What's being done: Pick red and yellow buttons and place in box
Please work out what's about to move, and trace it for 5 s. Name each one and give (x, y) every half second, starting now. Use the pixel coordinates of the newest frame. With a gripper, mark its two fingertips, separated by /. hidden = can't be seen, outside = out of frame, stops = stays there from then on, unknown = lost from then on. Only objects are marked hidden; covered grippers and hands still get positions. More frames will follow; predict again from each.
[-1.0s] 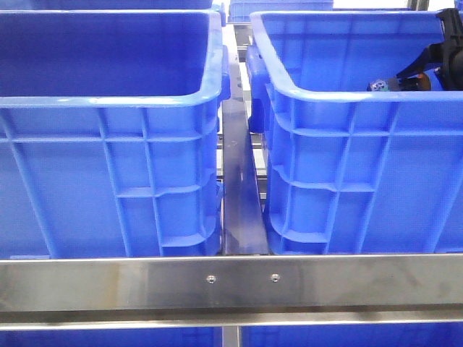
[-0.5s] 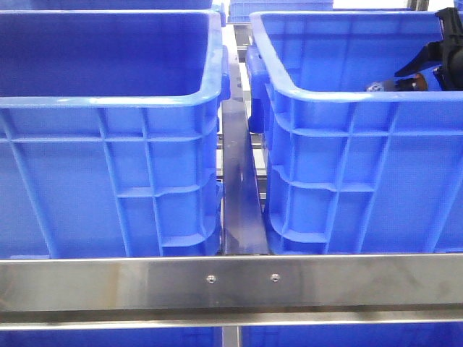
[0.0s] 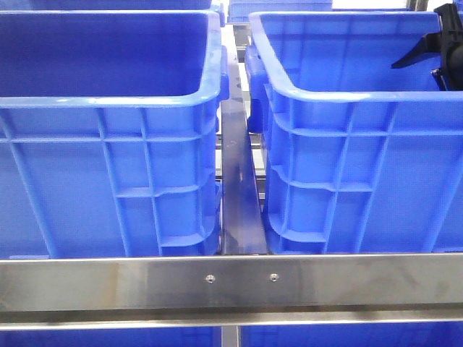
right gripper: (391, 67)/(412, 102) (394, 39)/(414, 74) (413, 7)/(432, 22) outside outside outside outside outside outside outside outside

